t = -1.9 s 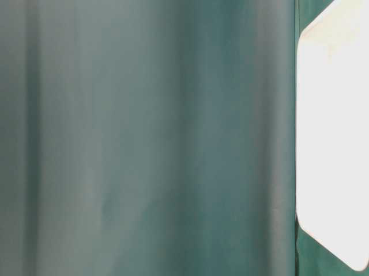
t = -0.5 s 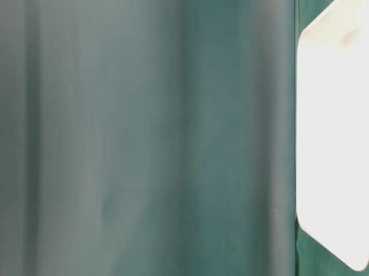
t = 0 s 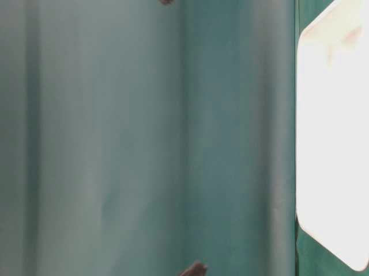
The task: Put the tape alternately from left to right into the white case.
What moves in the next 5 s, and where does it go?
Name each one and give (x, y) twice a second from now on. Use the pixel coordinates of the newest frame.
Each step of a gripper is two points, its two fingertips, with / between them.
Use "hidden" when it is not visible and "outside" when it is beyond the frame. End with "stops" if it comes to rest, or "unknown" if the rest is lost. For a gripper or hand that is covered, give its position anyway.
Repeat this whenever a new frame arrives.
right gripper: (167, 3)/(179, 0) (235, 40)/(252, 18) (285, 76)/(311, 60) (283, 80)/(309, 64) (283, 80)/(309, 64) (299, 66)/(332, 36) (318, 53)/(352, 13) (343, 41)/(360, 6) (368, 29)/(368, 0) outside outside
left gripper: (199, 263)/(206, 268) (246, 232)/(252, 247) (264, 233)/(276, 251) (266, 235)/(278, 254) (268, 236)/(281, 258) (279, 251)/(295, 268) (289, 263)/(306, 275) (289, 263)/(306, 275) (289, 264)/(306, 275) (291, 265)/(308, 275) (292, 266)/(310, 275)

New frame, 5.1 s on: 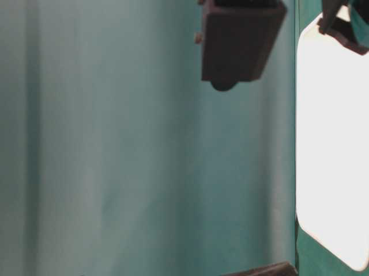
black tape roll: hidden hidden hidden hidden hidden (313, 122) (290, 141) (283, 162) (299, 176) (325, 187) (335, 192)
right gripper: outside outside outside (368, 68)/(368, 55) (347, 95)/(350, 87) (298, 126)/(305, 123) (277, 142)/(284, 141) (271, 160)/(278, 161) (268, 168)/(278, 171) (268, 165)/(282, 171) (264, 152)/(284, 157)

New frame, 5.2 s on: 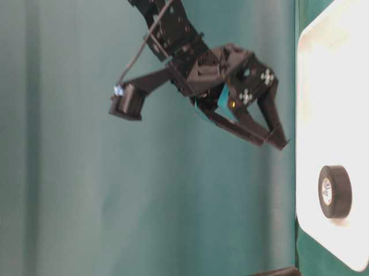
right gripper: (261, 143)/(284, 147) (276, 120)/(304, 113) (280, 117)/(308, 109) (281, 116)/(310, 108) (284, 113)/(313, 105) stops
left gripper: (298, 270)/(316, 275) (298, 270)/(316, 275) (319, 267)/(343, 275) (362, 238)/(368, 273) (366, 217)/(368, 250) (368, 196)/(368, 227) (368, 194)/(368, 217) (368, 193)/(368, 206) (368, 193)/(368, 201) (368, 186)/(368, 192) (345, 170)/(352, 173)

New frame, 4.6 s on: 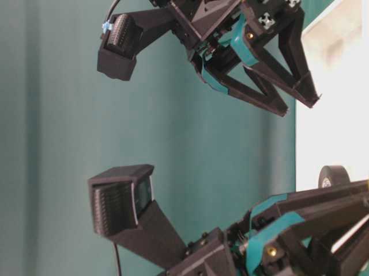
yellow tape roll: hidden (351, 174) (336, 150) (325, 131) (335, 128) (345, 126) (353, 124) stops
right gripper: (285, 113)/(315, 104) (285, 113)/(315, 104) (285, 113)/(315, 104) (285, 113)/(315, 104) (285, 113)/(315, 104) (285, 113)/(315, 104) (286, 113)/(315, 104) (287, 114)/(316, 104) (288, 114)/(319, 103) (305, 95)/(342, 71) (352, 33)/(368, 13)
left gripper: (368, 184)/(368, 190) (338, 166)/(347, 168) (323, 145)/(331, 147) (310, 131)/(319, 131) (302, 136)/(318, 136) (294, 142)/(317, 140) (289, 152)/(318, 153) (297, 190)/(334, 211) (301, 208)/(341, 238) (302, 210)/(343, 241) (304, 211)/(345, 243)

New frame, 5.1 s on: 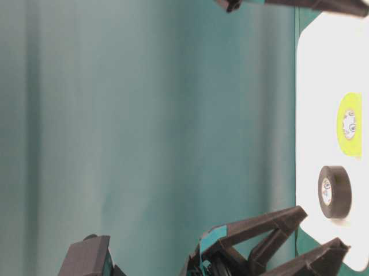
teal tape roll: hidden hidden hidden hidden hidden hidden hidden hidden hidden (331, 104) (314, 156)
right gripper: (367, 13)/(368, 0) outside outside outside outside outside outside outside (358, 31)/(360, 21) (309, 111)/(318, 108) (297, 156)/(305, 156)
left gripper: (304, 210)/(345, 243) (305, 211)/(347, 245) (306, 211)/(348, 246) (306, 211)/(348, 246) (306, 211)/(348, 246) (306, 211)/(348, 246) (309, 214)/(353, 250) stops

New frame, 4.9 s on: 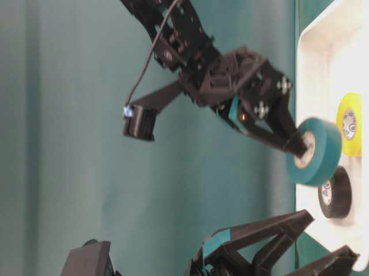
teal tape roll: (314, 152) (316, 173) (318, 189) (329, 188) (350, 193) (354, 194) stops
right gripper: (296, 152)/(304, 152) (299, 171)/(306, 172) (300, 185)/(308, 188) (297, 184)/(310, 190) (293, 182)/(312, 192) (293, 165)/(316, 174) (297, 138)/(325, 139) (304, 114)/(334, 106) (310, 91)/(343, 74) (313, 81)/(347, 61) (313, 81)/(347, 61)

